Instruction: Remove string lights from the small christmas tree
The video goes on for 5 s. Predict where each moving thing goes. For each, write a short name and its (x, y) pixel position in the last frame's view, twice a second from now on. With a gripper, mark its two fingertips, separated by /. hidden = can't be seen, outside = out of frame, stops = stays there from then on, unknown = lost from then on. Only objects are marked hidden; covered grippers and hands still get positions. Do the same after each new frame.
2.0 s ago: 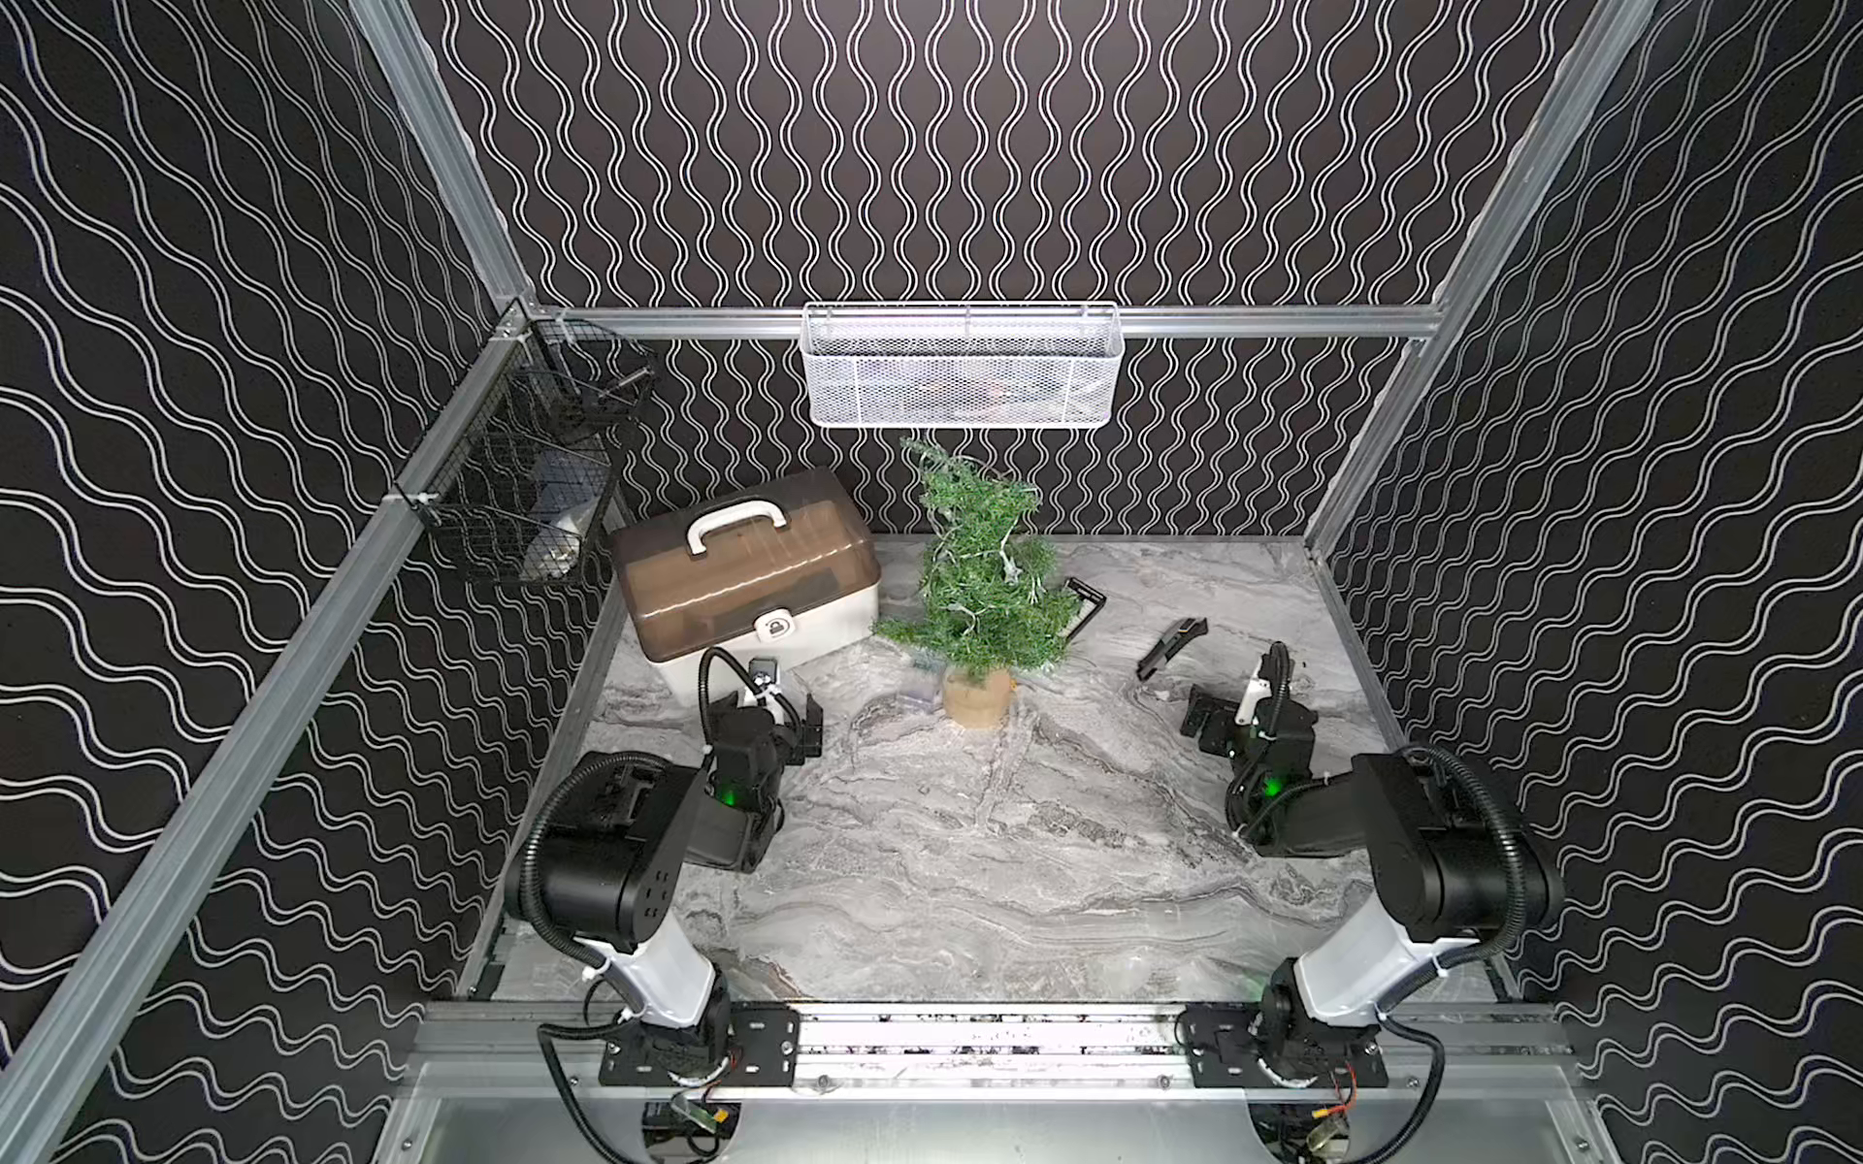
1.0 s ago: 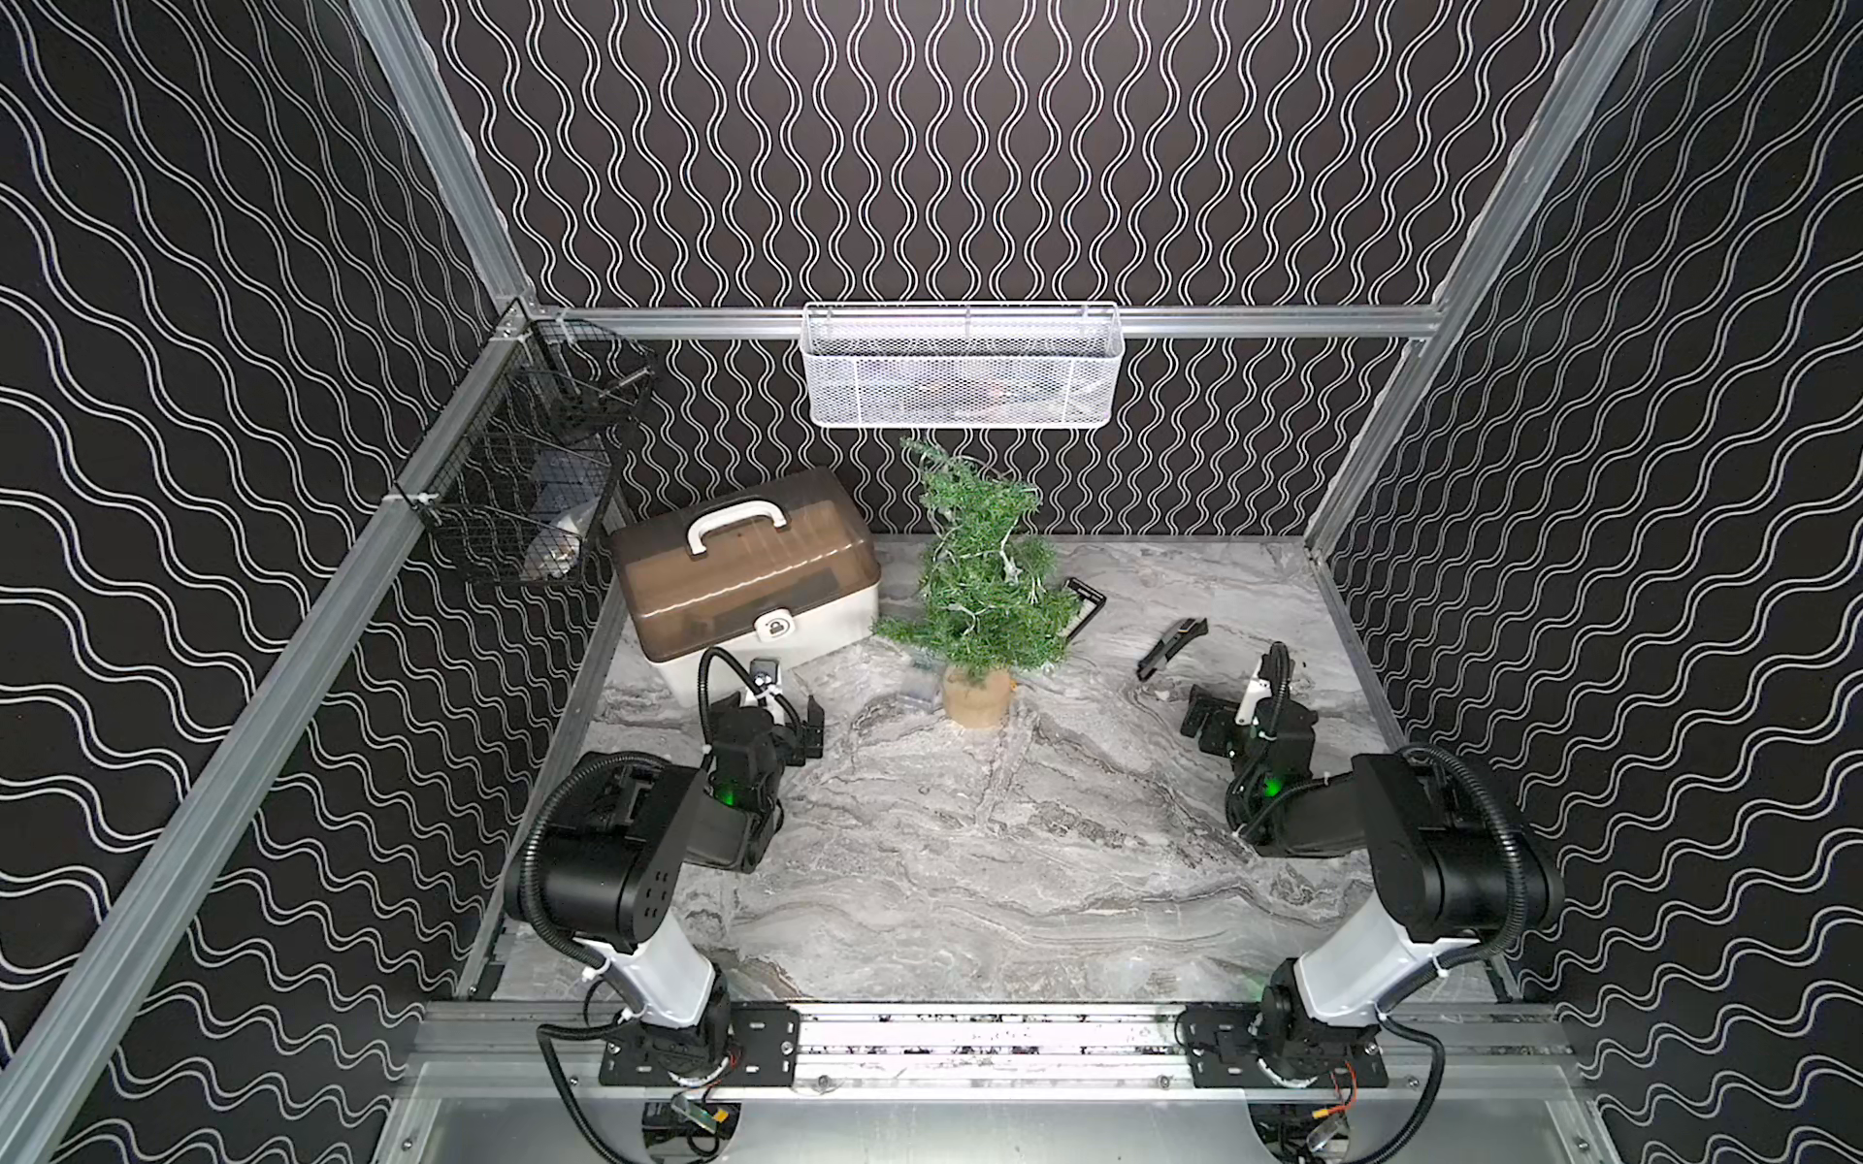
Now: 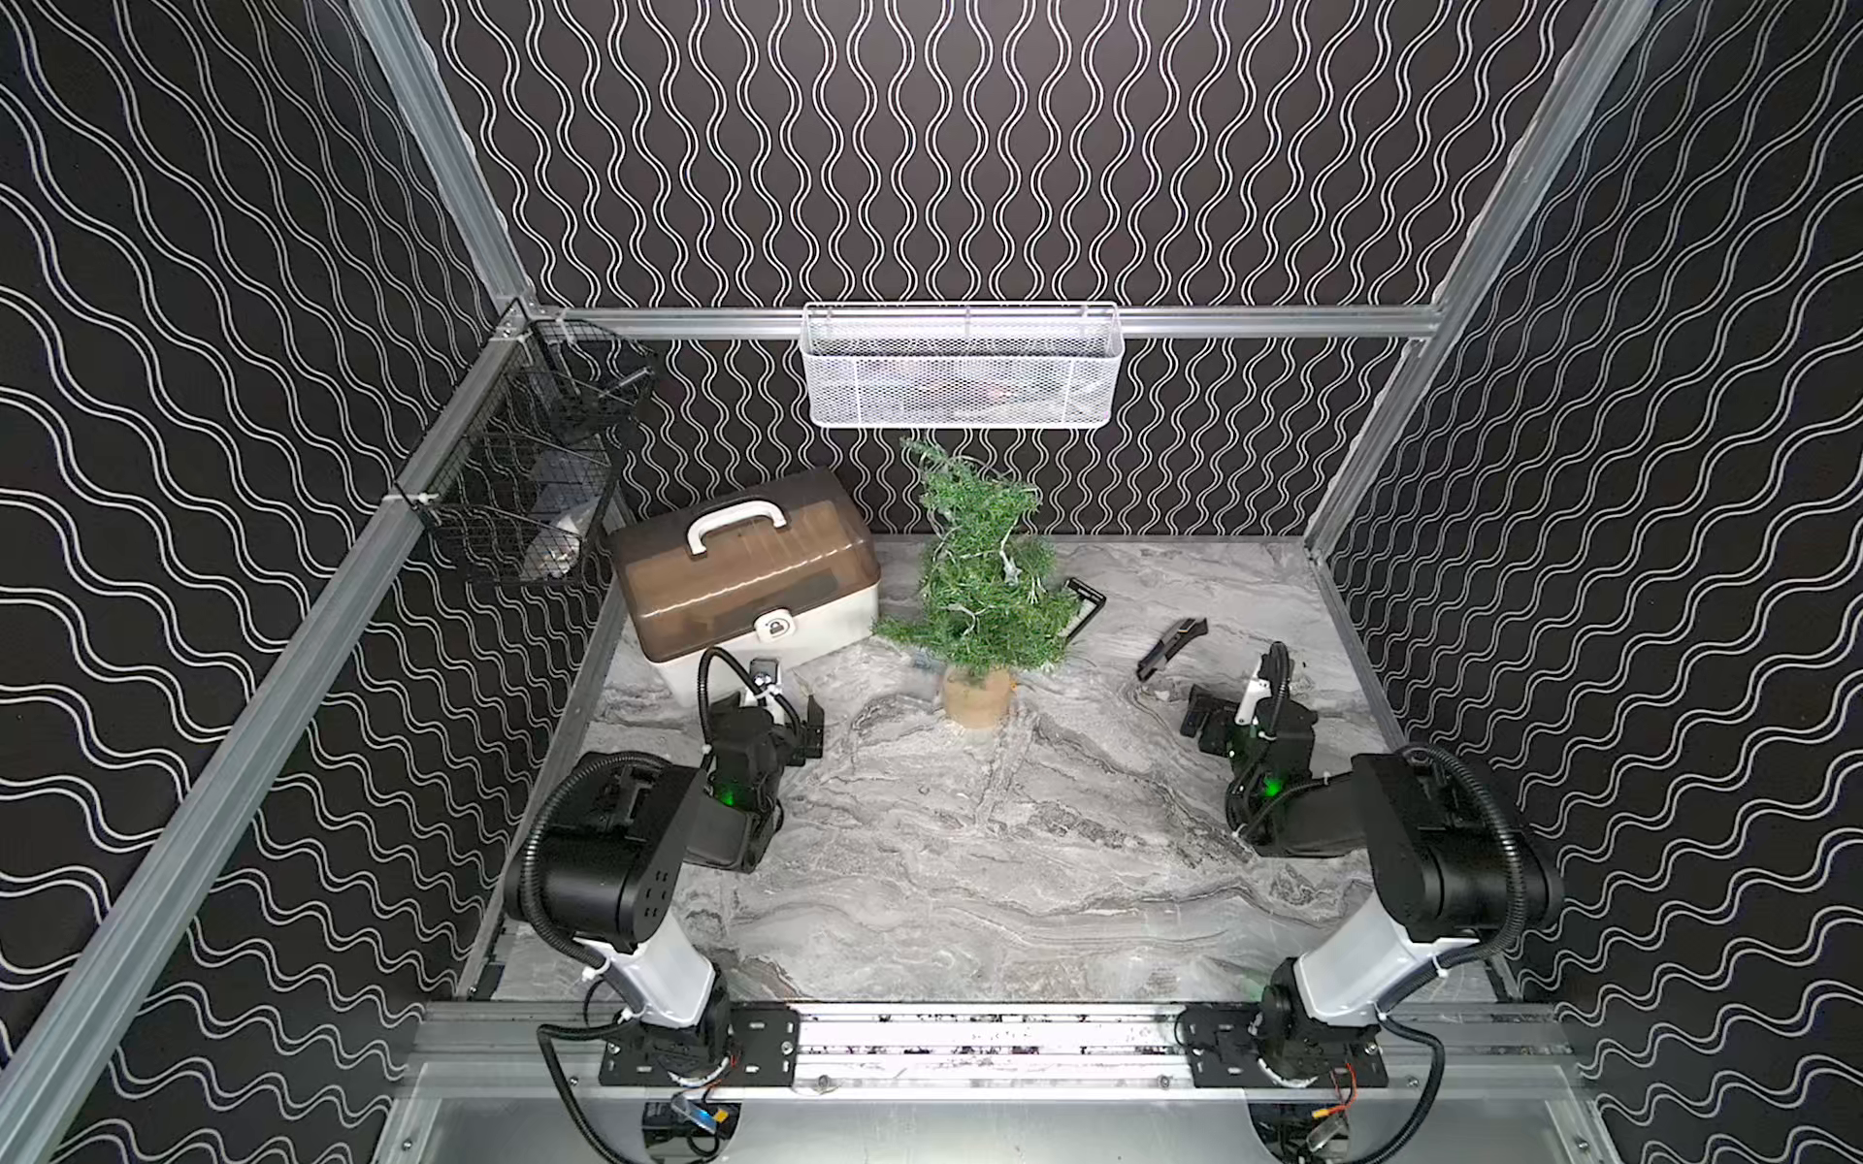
robot's left gripper: (741, 696)/(810, 700) (741, 696)/(810, 700) (741, 696)/(810, 700) (744, 703)/(814, 707) (746, 672)/(818, 677) (804, 631)/(878, 642) (761, 673)/(838, 662) (742, 725)/(813, 695) (775, 729)/(844, 702) stops
robot's right gripper: (1198, 691)/(1266, 707) (1198, 691)/(1266, 707) (1198, 691)/(1266, 707) (1198, 691)/(1266, 707) (1198, 691)/(1266, 707) (1215, 667)/(1285, 686) (1304, 638)/(1359, 697) (1133, 690)/(1158, 699) (1061, 680)/(1076, 680) (1042, 672)/(1057, 670) (1039, 667)/(1053, 665)

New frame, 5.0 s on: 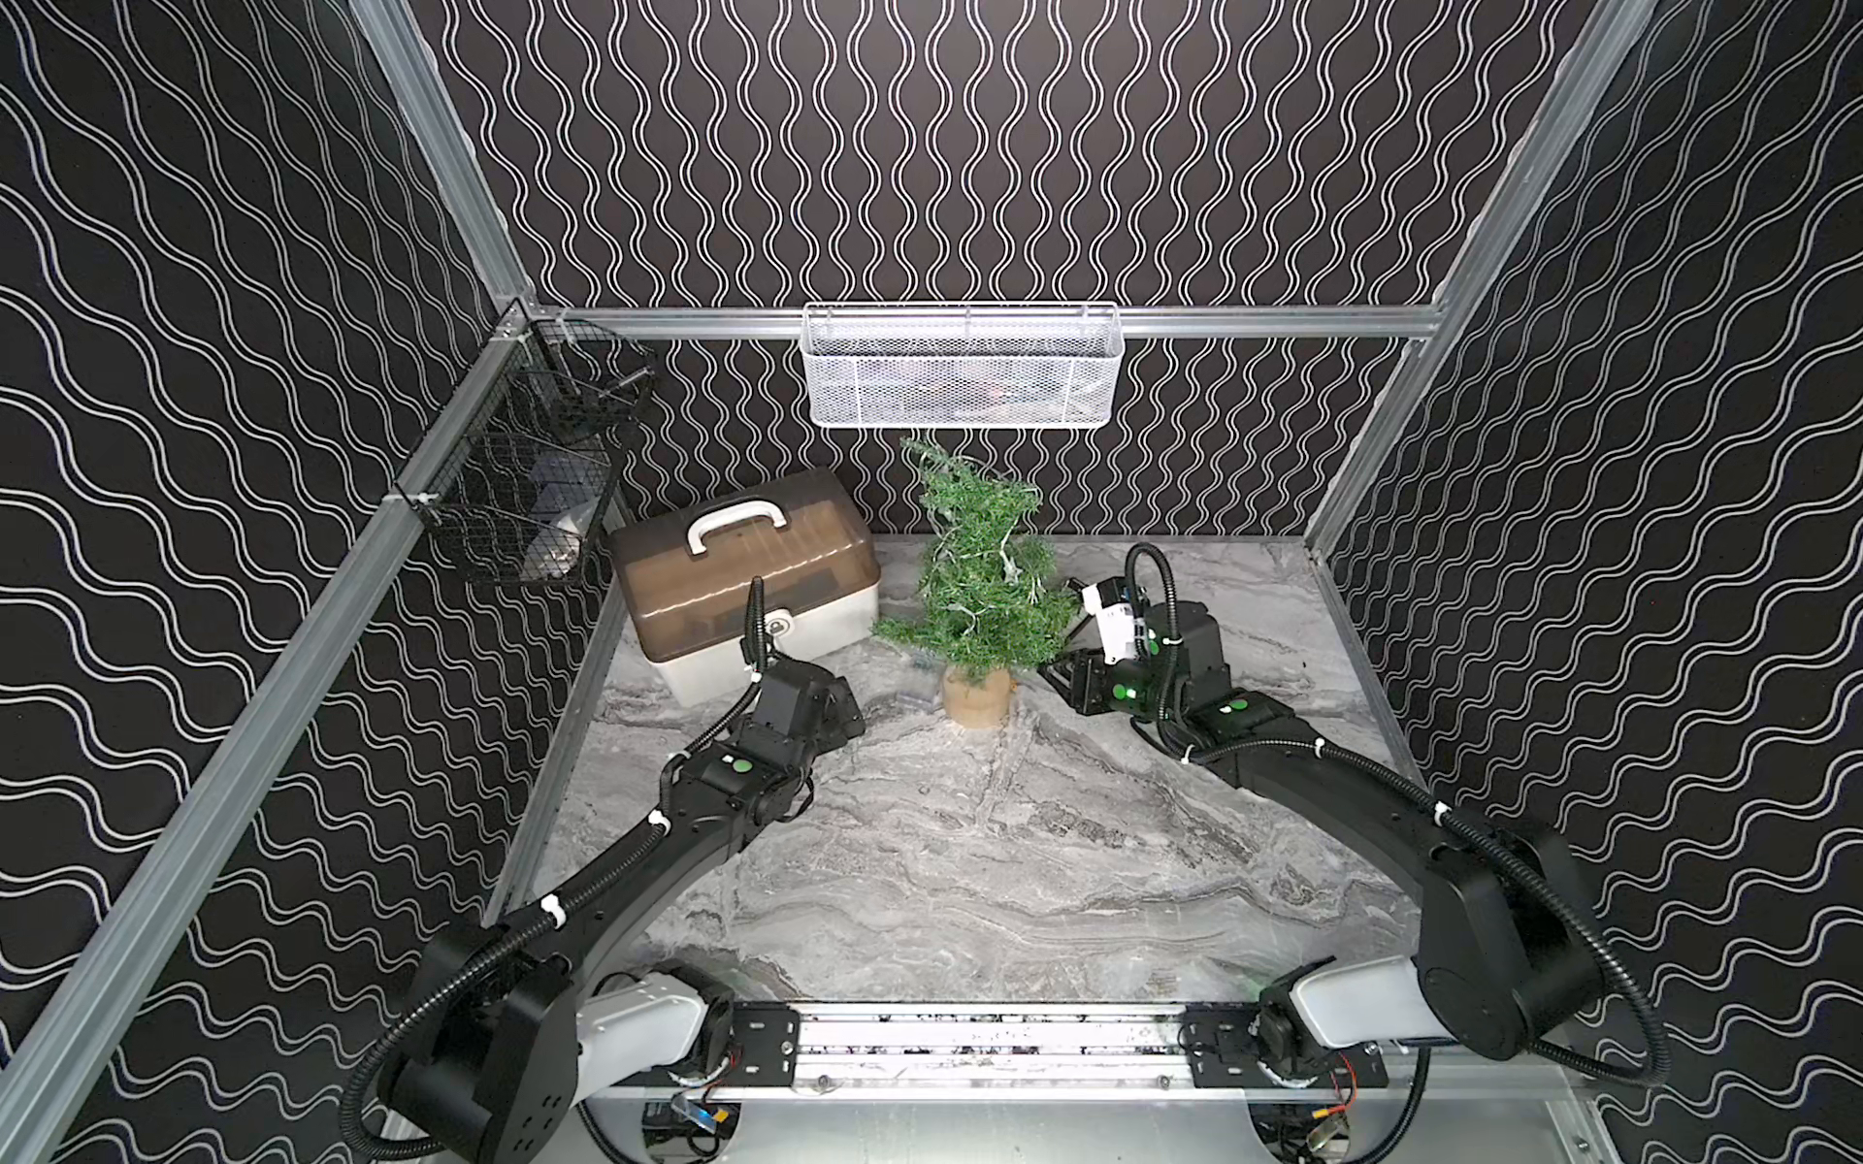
robot's left gripper: (774, 719)/(844, 693) (772, 721)/(842, 696) (772, 726)/(842, 701) (772, 726)/(841, 701) (770, 708)/(841, 682) (777, 654)/(854, 635) (801, 603)/(870, 588) (835, 519)/(903, 507) (851, 499)/(912, 495) stops
robot's right gripper: (1039, 667)/(1053, 665) (1033, 667)/(1039, 667) (1044, 667)/(1051, 666) (1073, 636)/(1080, 635) (1088, 537)/(1096, 538) (1125, 438)/(1133, 441) (1049, 412)/(1056, 415) (1001, 399)/(1007, 400) (909, 427)/(915, 426) stops

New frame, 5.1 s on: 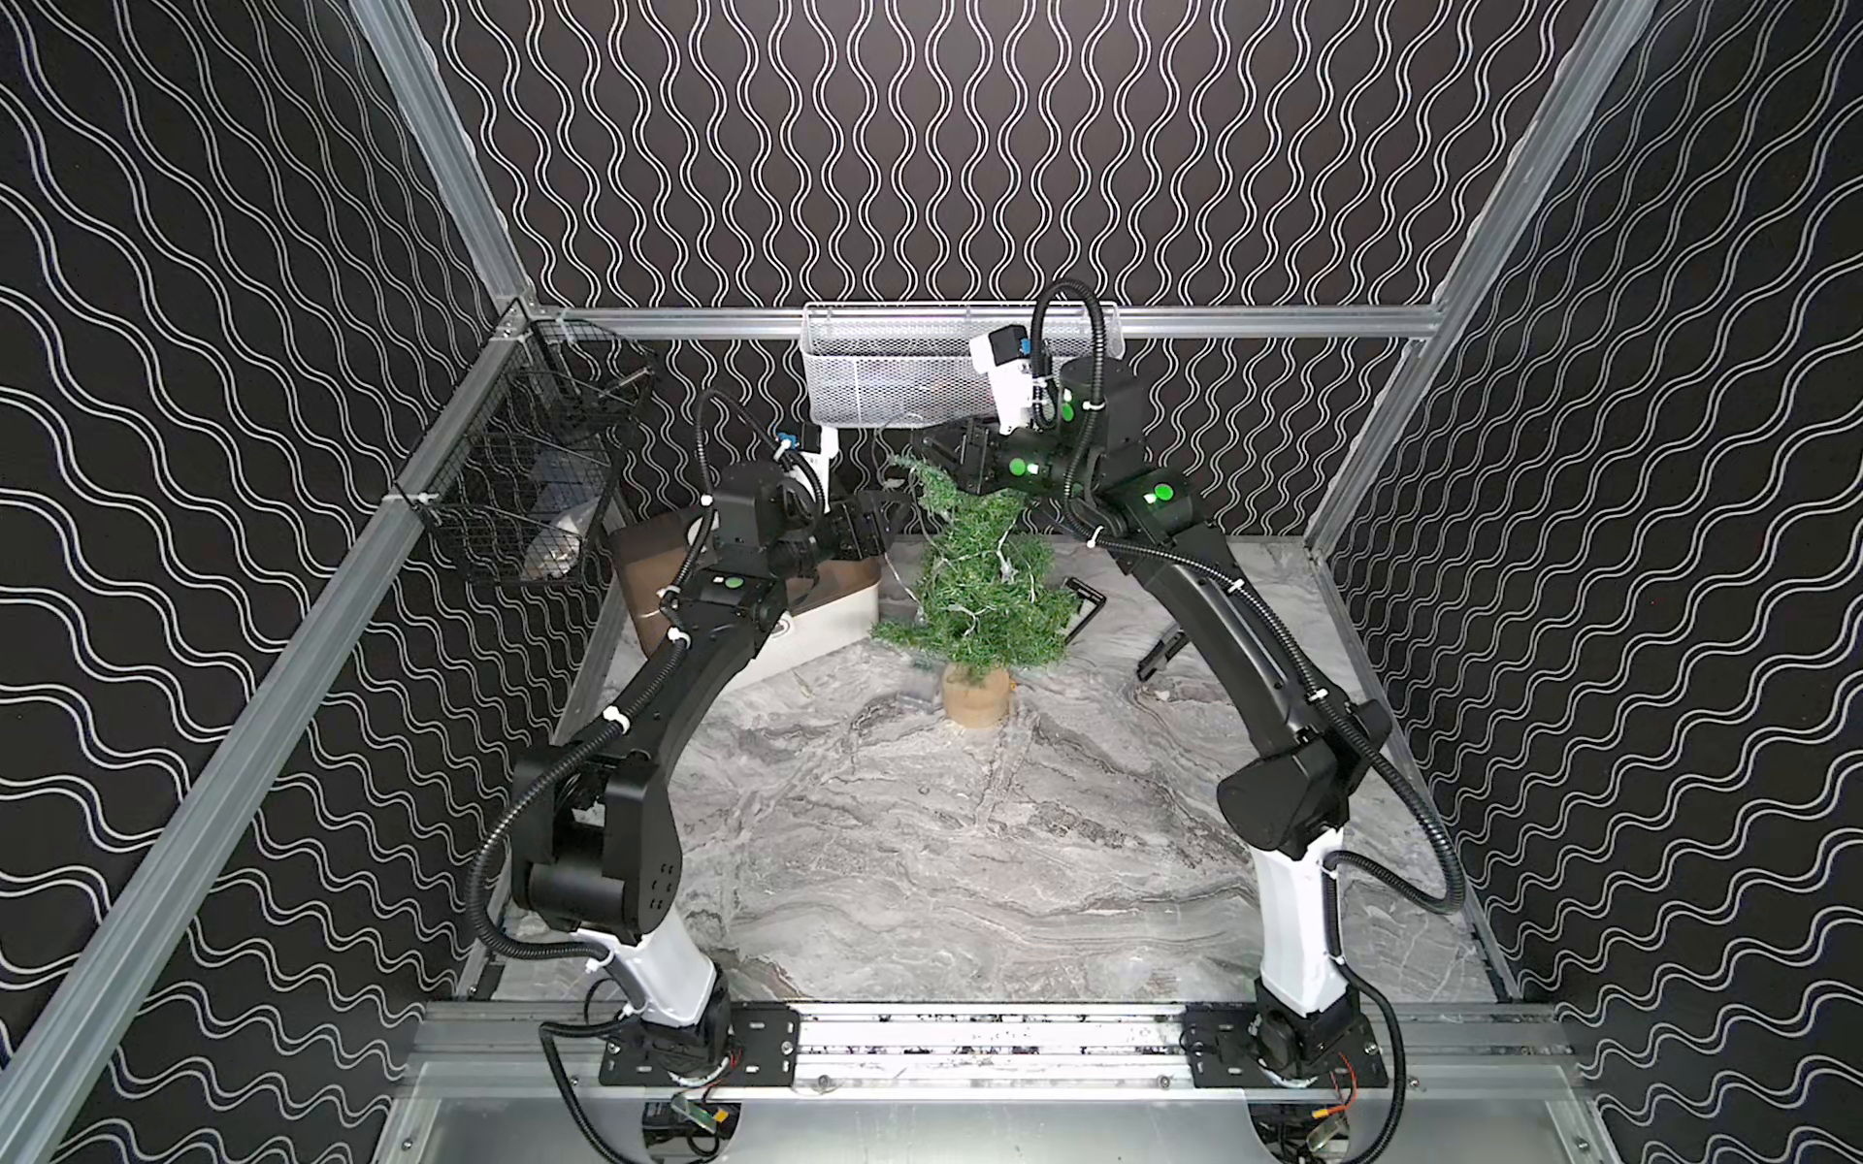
thin wire string lights: (961, 553) (957, 553) (948, 553) (936, 560) (952, 577) (958, 585) (961, 585) (972, 585) (992, 561) (995, 520) (960, 516)
robot's left gripper: (865, 500)/(908, 500) (889, 507)/(891, 507) (841, 537)/(842, 537) (827, 588)/(829, 588) (894, 651)/(895, 651) (912, 658)/(913, 658) (917, 655)/(918, 656) (946, 666)/(948, 666) (1024, 626)/(1025, 626) (1035, 488)/(1036, 488) (898, 439)/(899, 438)
robot's right gripper: (914, 437)/(920, 436) (913, 437)/(919, 436) (939, 430)/(970, 425) (989, 445)/(1026, 441) (993, 617)/(1020, 623) (920, 630)/(944, 637) (917, 621)/(924, 624) (964, 614)/(965, 614) (1082, 566)/(1083, 567) (1103, 414)/(1104, 416) (970, 360)/(971, 361)

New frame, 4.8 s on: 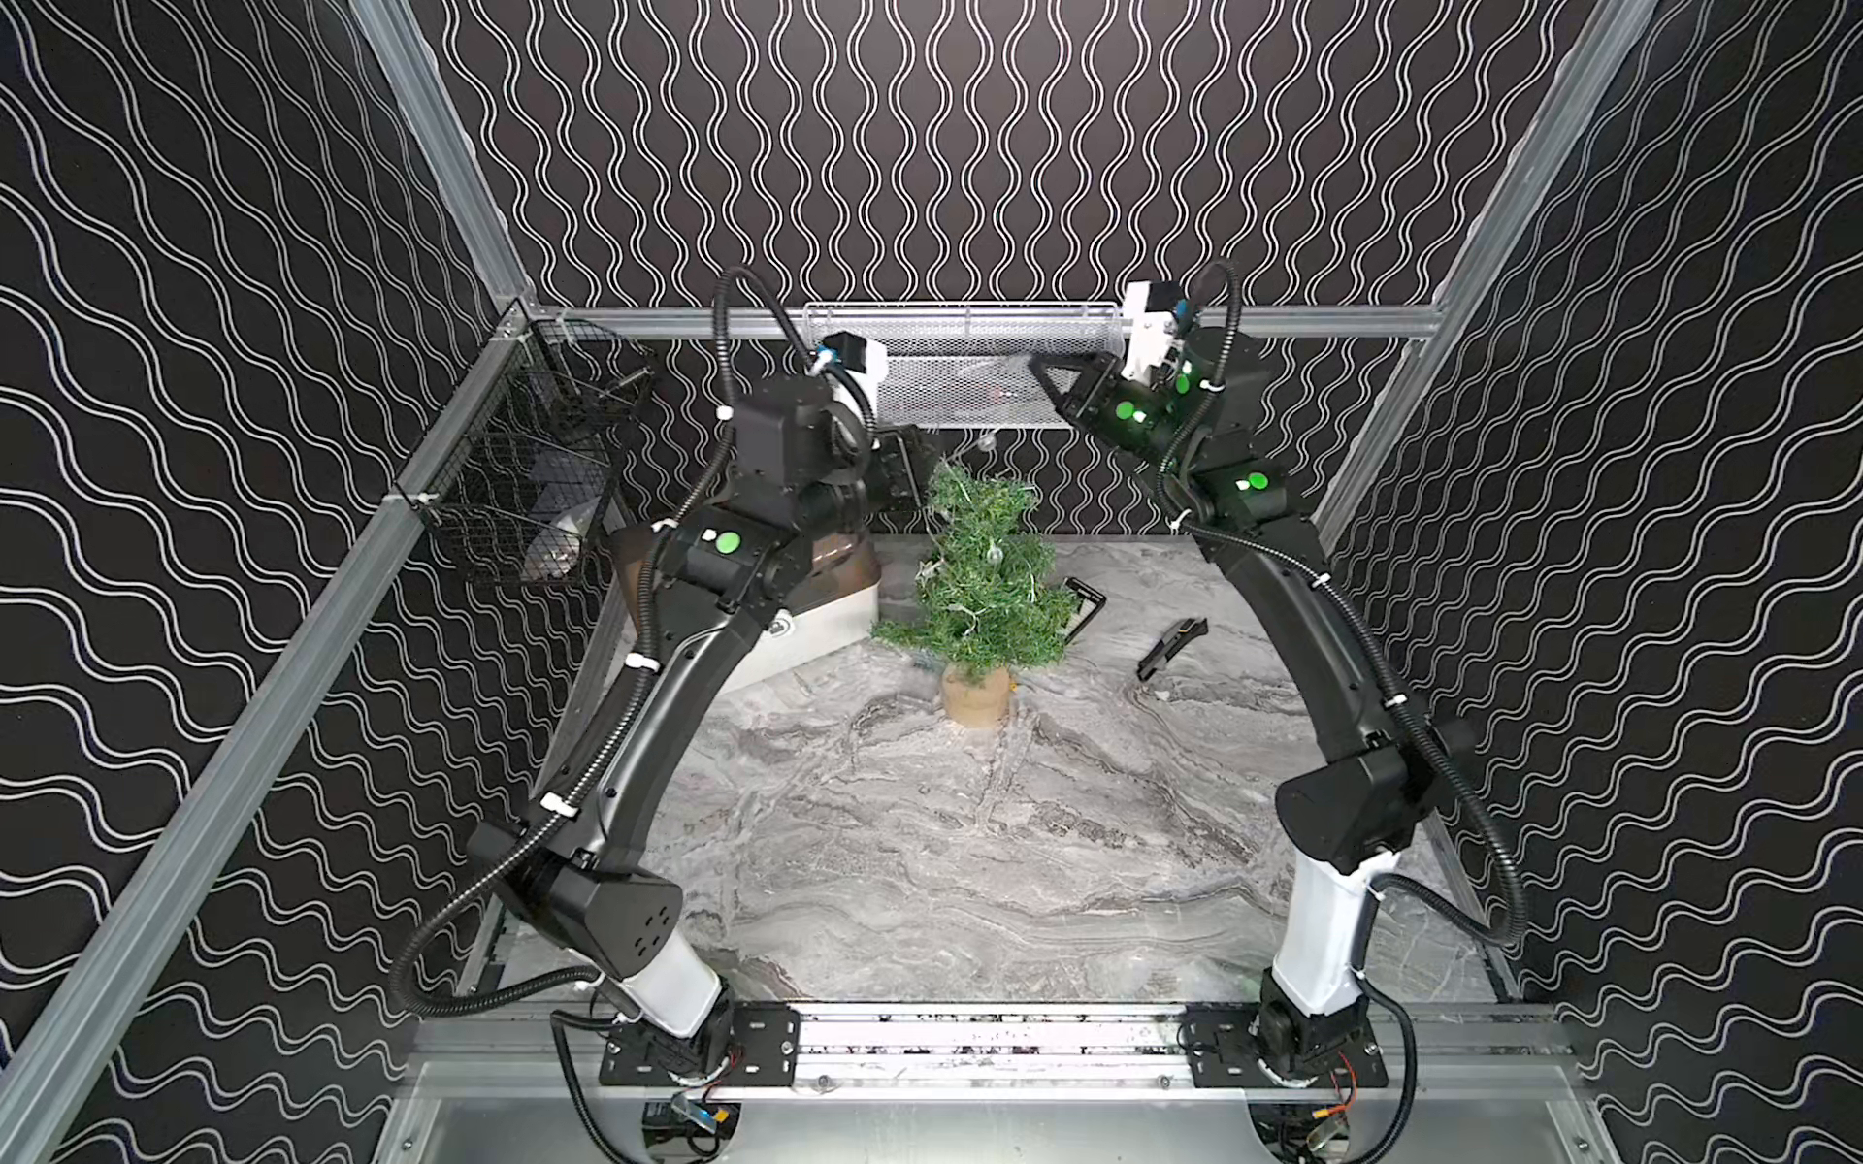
thin wire string lights: (972, 512) (935, 525) (904, 548) (920, 564) (923, 562) (922, 561) (917, 556) stops
robot's left gripper: (939, 442)/(940, 442) (824, 471)/(825, 471) (802, 522)/(804, 521) (834, 619)/(845, 616) (879, 573)/(904, 568) (915, 522)/(933, 518) (915, 478)/(916, 478) (885, 475)/(887, 475) (884, 442)/(886, 442) (892, 468)/(894, 468) (889, 459)/(890, 459)
robot's right gripper: (1030, 361)/(1031, 362) (871, 437)/(872, 438) (874, 538)/(876, 538) (923, 660)/(924, 660) (916, 632)/(917, 632) (914, 650)/(916, 649) (921, 650)/(923, 649) (934, 655)/(952, 650) stops

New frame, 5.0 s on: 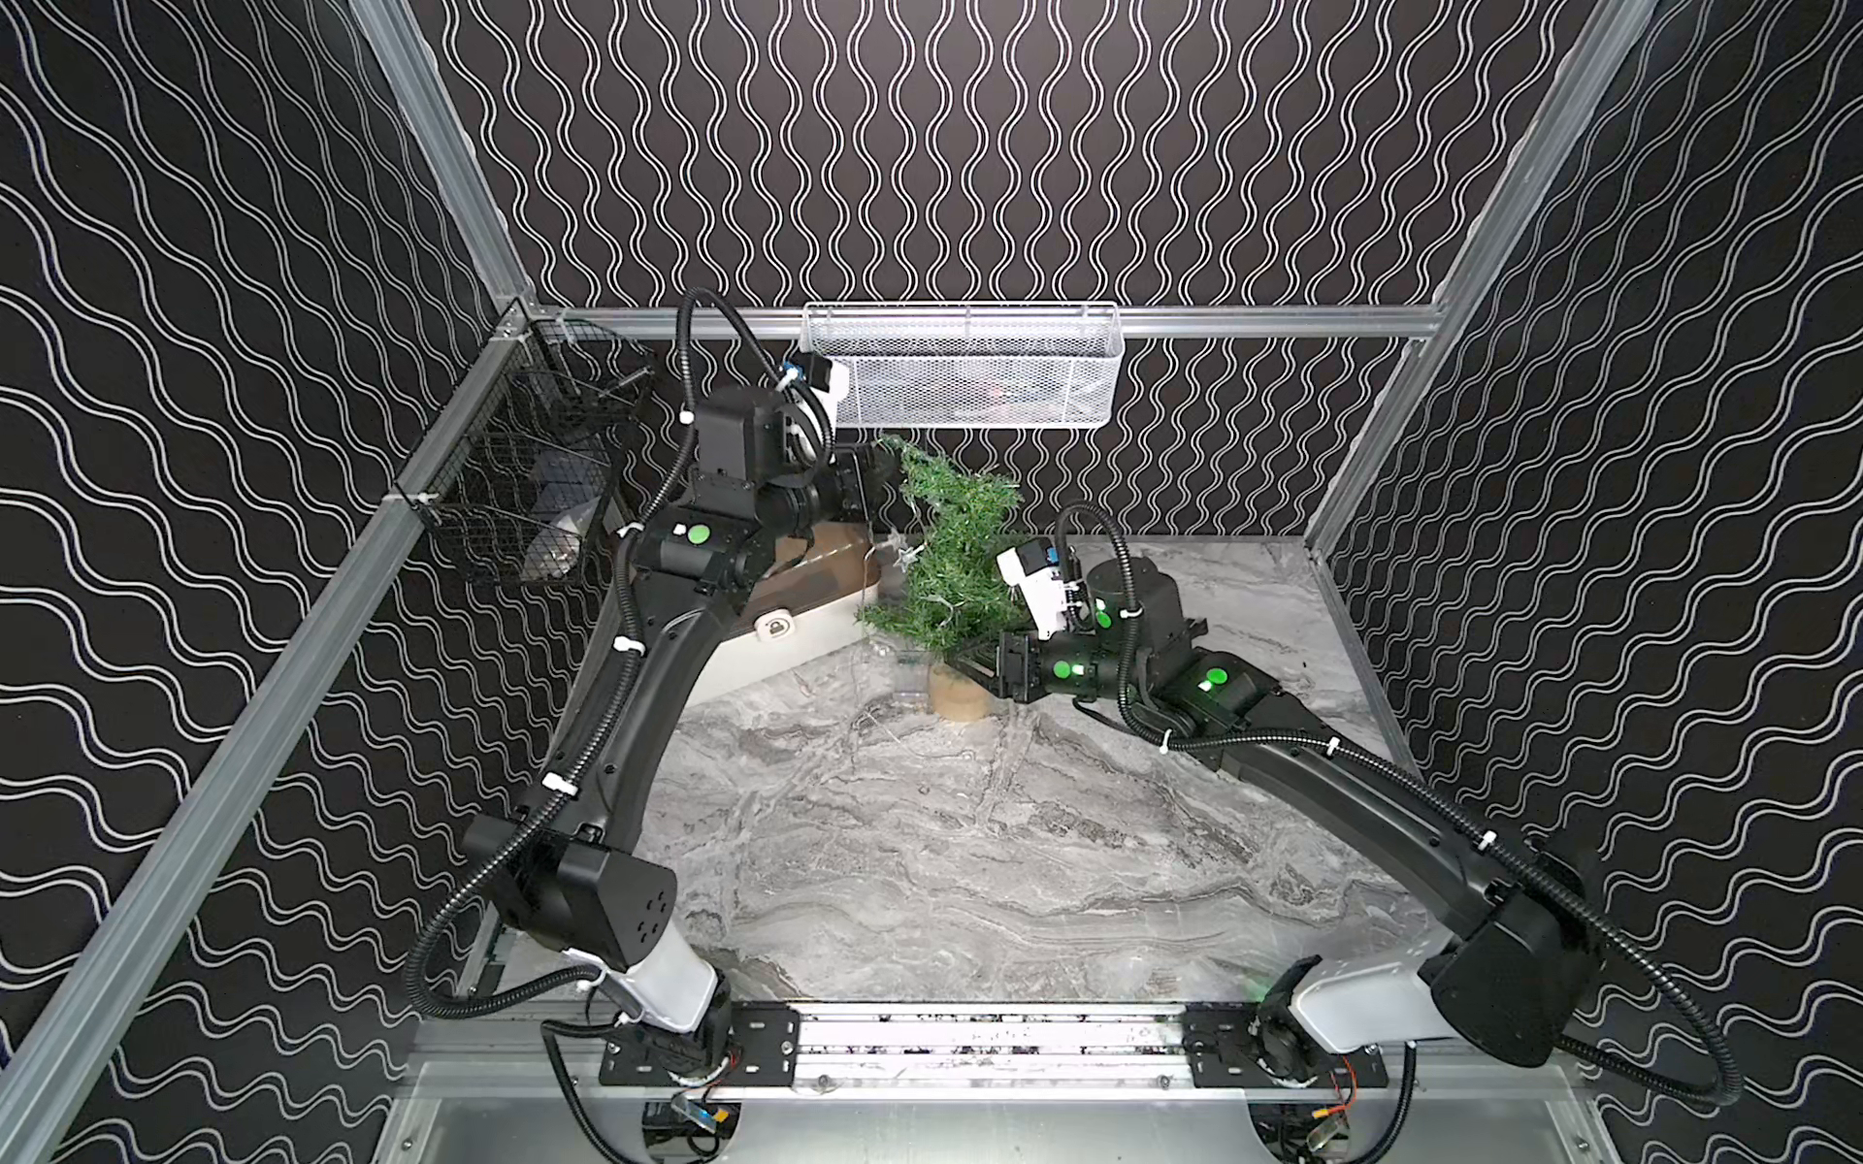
thin wire string lights: (905, 553) (899, 531) (899, 523) (899, 527) (887, 558) (895, 598) (930, 651) (957, 685) (950, 689) (947, 695) (939, 700)
robot's left gripper: (889, 459)/(890, 459) (857, 422)/(859, 422) (881, 404)/(883, 404) (895, 398)/(897, 398) (848, 476)/(850, 476) (845, 587)/(847, 588) (929, 692)/(931, 693) (973, 722)/(974, 723) (956, 716)/(958, 716) (948, 716)/(950, 717) (936, 723)/(937, 724)
robot's right gripper: (948, 655)/(965, 650) (949, 643)/(966, 639) (963, 552)/(990, 550) (960, 572)/(988, 572) (970, 567)/(999, 567) (984, 603)/(1011, 603) (984, 657)/(1008, 666) (923, 669)/(945, 687) (949, 677)/(976, 692) (933, 699)/(967, 720) (897, 703)/(919, 714)

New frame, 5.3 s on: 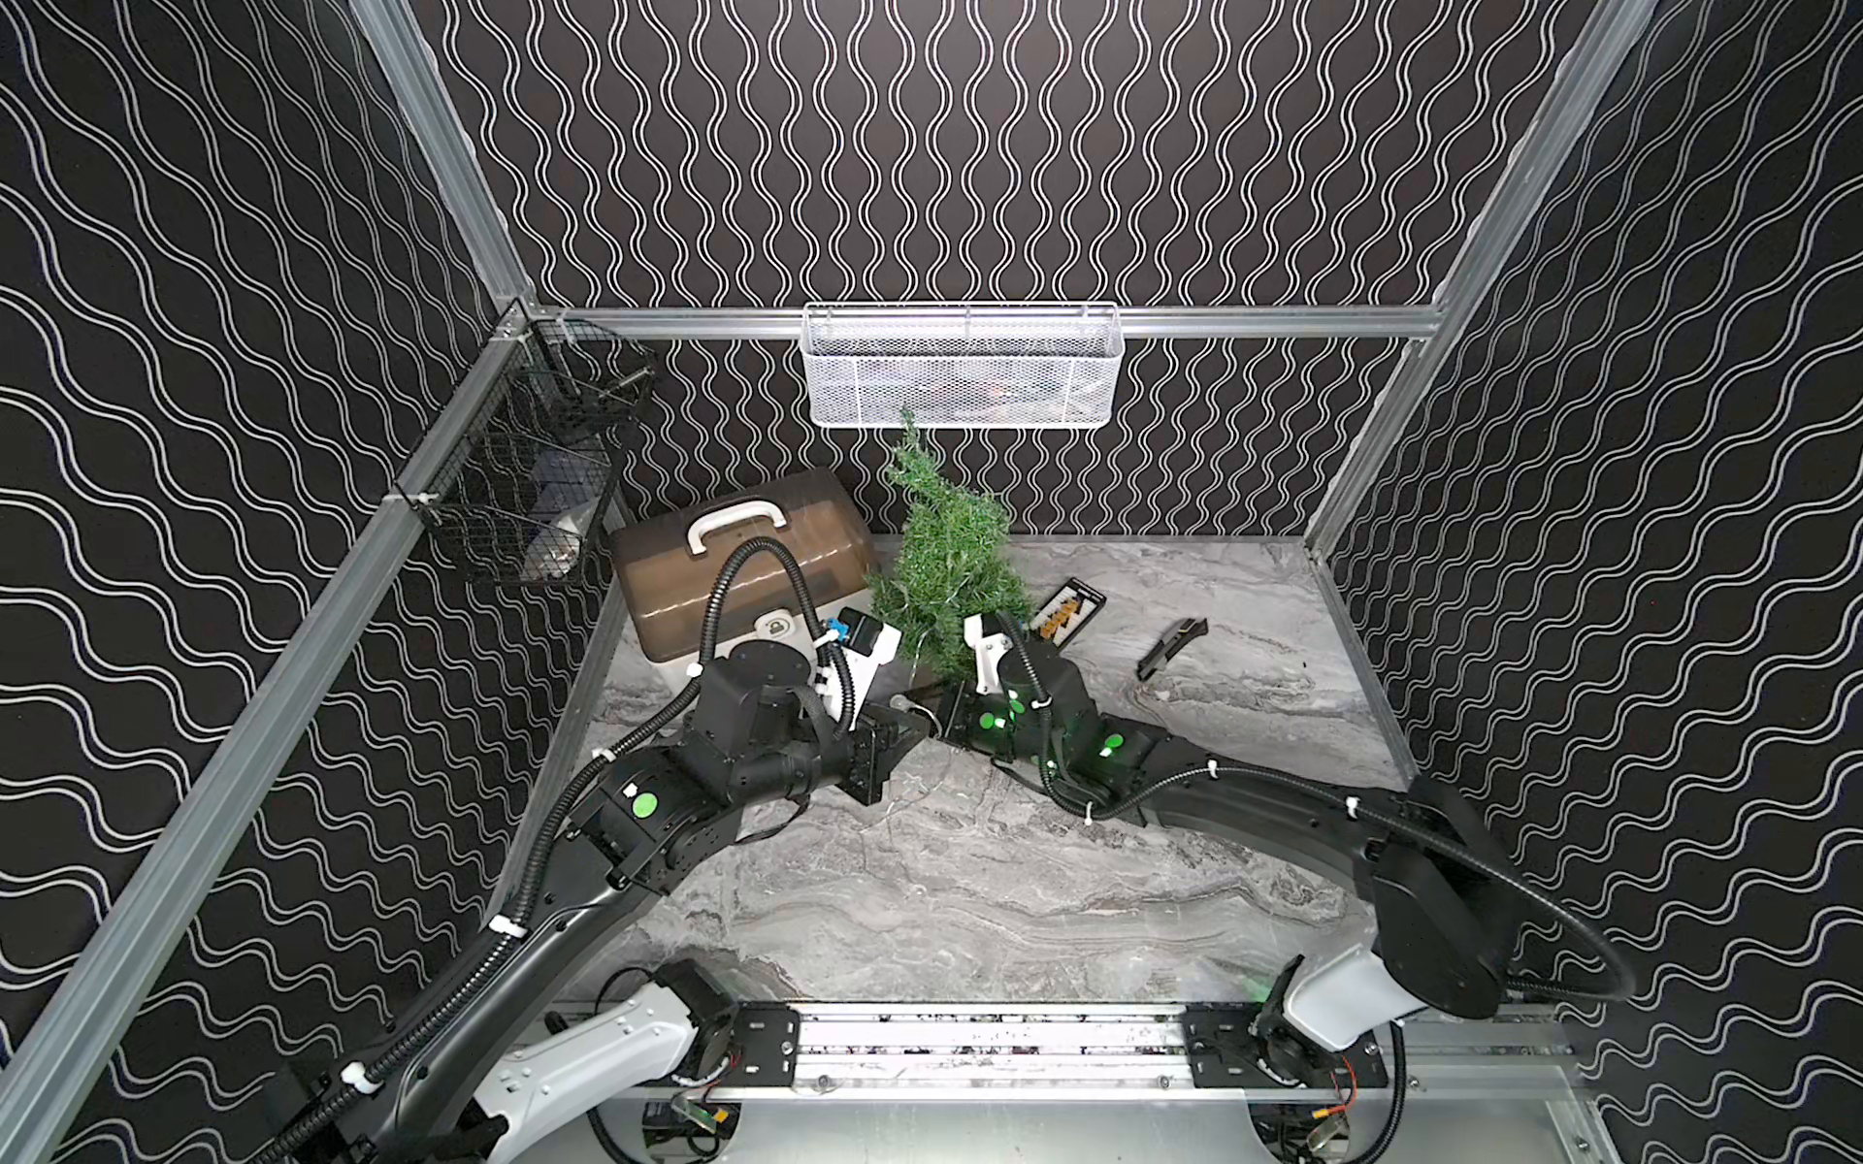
thin wire string lights: (931, 701) (934, 700) (927, 702) (922, 703) (955, 685) (1002, 614) (976, 544) (901, 545) (865, 599) (887, 655) (926, 701)
robot's left gripper: (928, 727)/(929, 727) (936, 717)/(938, 718) (919, 726)/(920, 727) (913, 733)/(914, 734) (941, 713)/(942, 713) (1007, 615)/(1009, 615) (986, 547)/(988, 547) (892, 553)/(893, 553) (857, 600)/(859, 600) (852, 635)/(853, 635) (856, 679)/(858, 680)
robot's right gripper: (906, 698)/(911, 700) (963, 699)/(965, 699) (886, 699)/(912, 705) (887, 698)/(889, 699) (973, 658)/(974, 659) (1108, 507)/(1110, 508) (1046, 367)/(1047, 368) (876, 378)/(877, 378) (824, 498)/(825, 498) (876, 589)/(877, 588) (1011, 715)/(1013, 715)

